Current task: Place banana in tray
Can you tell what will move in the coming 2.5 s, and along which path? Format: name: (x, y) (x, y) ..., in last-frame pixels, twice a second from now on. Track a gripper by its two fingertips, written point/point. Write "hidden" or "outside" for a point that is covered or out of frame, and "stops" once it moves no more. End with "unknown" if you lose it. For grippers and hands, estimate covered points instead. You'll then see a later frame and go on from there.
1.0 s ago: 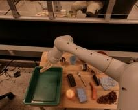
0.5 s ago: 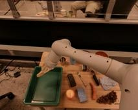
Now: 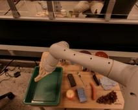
yellow banana: (43, 76) (45, 77) (46, 78) (46, 78) (50, 87) (51, 90)
robot gripper: (40, 75)/(42, 78) (42, 76)/(44, 79) (43, 76)/(45, 79) (43, 76)/(45, 79) (41, 73)/(48, 83) (39, 69)/(50, 84)

